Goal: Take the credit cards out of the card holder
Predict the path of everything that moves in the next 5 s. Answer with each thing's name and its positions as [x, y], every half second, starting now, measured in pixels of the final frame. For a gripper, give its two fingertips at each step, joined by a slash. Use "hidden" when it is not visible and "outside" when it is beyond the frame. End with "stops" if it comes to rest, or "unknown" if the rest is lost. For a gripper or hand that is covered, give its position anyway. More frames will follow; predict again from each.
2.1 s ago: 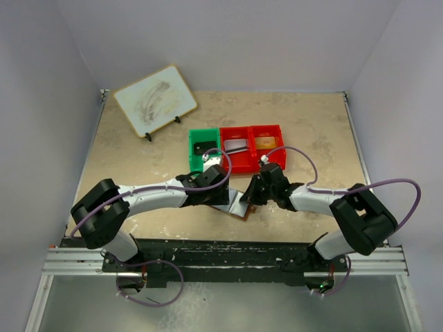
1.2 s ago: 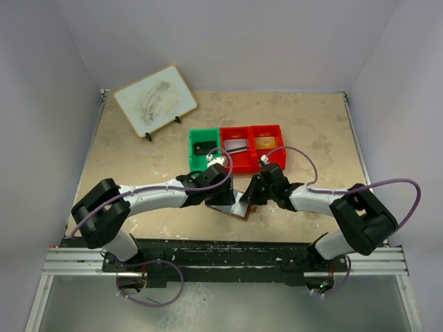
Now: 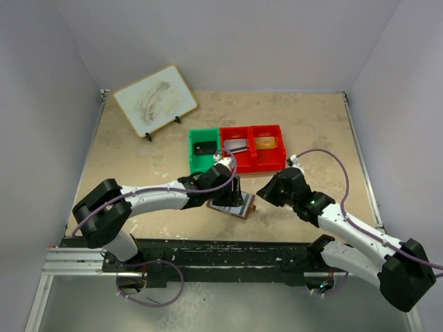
robot's left gripper: [231, 202]/[243, 203] [210, 187]/[226, 186] [198, 188]/[215, 184] [210, 194]/[225, 192] [216, 196]/[226, 196] [219, 198]/[225, 198] [215, 198]/[221, 199] [217, 199]/[221, 200] [216, 200]/[221, 200] [210, 200]/[217, 200] [213, 201]/[216, 201]
robot's right gripper: [257, 193]/[259, 194] [240, 194]/[244, 195] [227, 192]/[230, 194] [226, 199]/[228, 200] [231, 200]/[233, 201] [229, 199]/[230, 200] stops

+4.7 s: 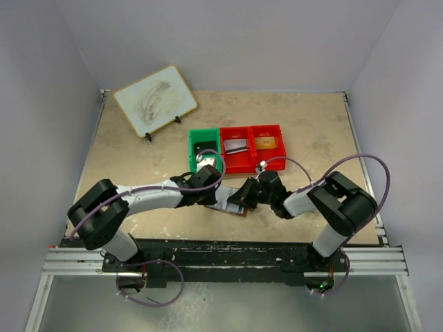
brown card holder: [227, 200] [227, 199] [227, 196] [226, 194] [229, 201] [231, 205] stops
silver credit card: [218, 198] [218, 198] [219, 197] [219, 197] [222, 200] [227, 202] [229, 202] [230, 202] [232, 202] stops
robot's right gripper: [228, 199]/[228, 200] [225, 198]/[227, 199] [225, 196]/[226, 196] [223, 192]/[223, 192] [230, 204]/[230, 204] [230, 207]/[232, 208] [230, 207]/[232, 208] [232, 208]/[232, 208] [235, 208]/[235, 208] stops

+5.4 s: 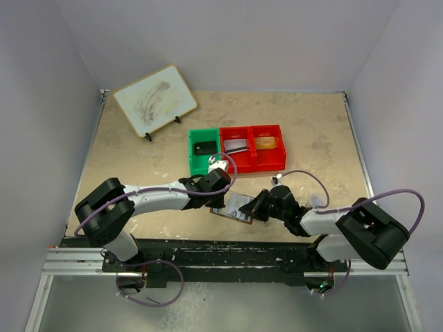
silver credit card: [235, 203] [235, 203] [235, 202] [235, 201] [236, 201] [236, 201] [235, 201] [237, 201] [241, 197] [255, 189] [256, 165]
robot's left gripper: [220, 202]/[223, 202] [224, 199]/[234, 201] [226, 202]/[232, 203] [226, 202]/[230, 203] [226, 203]/[230, 203] [226, 203]/[229, 203] [226, 203]/[229, 203] [226, 203]/[229, 203] [226, 202]/[229, 202] [219, 200]/[226, 201] [181, 174]/[203, 173]
robot's right gripper: [240, 209]/[240, 209] [239, 207]/[239, 207] [239, 206]/[240, 207] [235, 201]/[237, 204] [238, 202]/[239, 203] [238, 201]/[240, 203] [236, 203]/[237, 205] [238, 204]/[238, 204] [242, 199]/[242, 199] [258, 194]/[258, 194] [257, 164]/[257, 164]

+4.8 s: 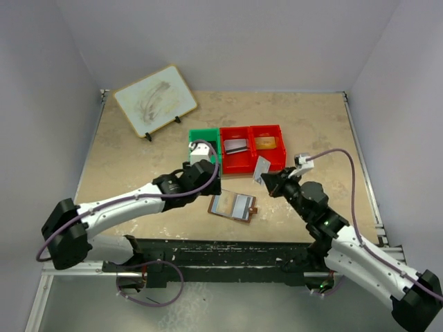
silver credit card: [262, 169] [243, 155] [234, 147] [235, 147] hidden hidden [235, 146] [235, 146] [235, 145] [235, 145] hidden
robot's left gripper: [201, 182]/[219, 183] [149, 170]/[171, 165] [130, 168]/[154, 163] [130, 166]/[154, 161] [130, 166]/[154, 161] [131, 165]/[155, 160] [132, 166]/[156, 162] stops
robot's right gripper: [262, 174]/[262, 174] [246, 152]/[246, 152] [241, 137]/[241, 137] [239, 138]/[239, 138] [237, 140]/[237, 140] [237, 139]/[237, 139] [237, 146]/[238, 140] [233, 137]/[238, 131] [236, 150]/[236, 149] stops

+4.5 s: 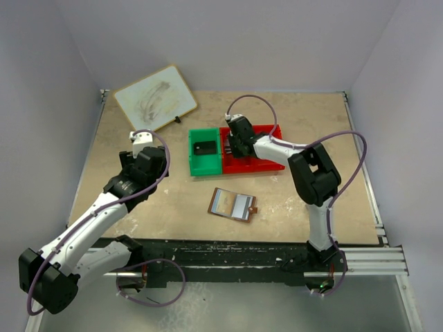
robot's left gripper: [134, 167]/[158, 163] [134, 167]/[158, 163] [134, 167]/[159, 163] [137, 168]/[161, 164] [175, 172]/[196, 174] [219, 183]/[235, 190] [221, 188]/[237, 195] [218, 198]/[231, 203] [223, 219]/[235, 225] [236, 220]/[248, 226] [226, 207]/[237, 213]
robot's right gripper: [235, 153]/[236, 153] [233, 151]/[234, 150] [230, 150]/[233, 150] [231, 140]/[238, 139] [226, 207]/[233, 206] [233, 228]/[240, 229] [233, 218]/[241, 221] [244, 202]/[251, 207] [228, 190]/[236, 192] [222, 192]/[231, 193] [228, 188]/[236, 189]

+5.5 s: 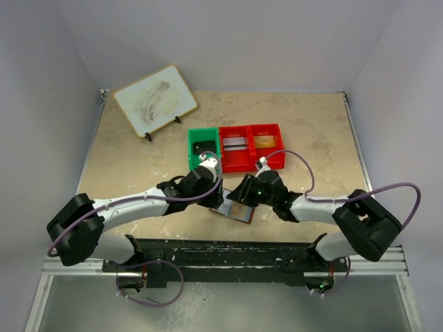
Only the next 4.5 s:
robot's left gripper: [213, 198]/[223, 201] [215, 199]/[221, 201] [213, 204]/[216, 205] [216, 206]/[218, 207] [218, 206]/[219, 207] [219, 206]/[220, 206] [219, 206]/[220, 206] [229, 201]/[233, 202] [224, 208]/[226, 208] [221, 208]/[223, 208]
robot's right gripper: [227, 196]/[232, 198] [227, 202]/[231, 204] [228, 201]/[232, 203] [229, 202]/[232, 204] [230, 203]/[230, 203] [234, 207]/[234, 207] [236, 208]/[236, 208] stops

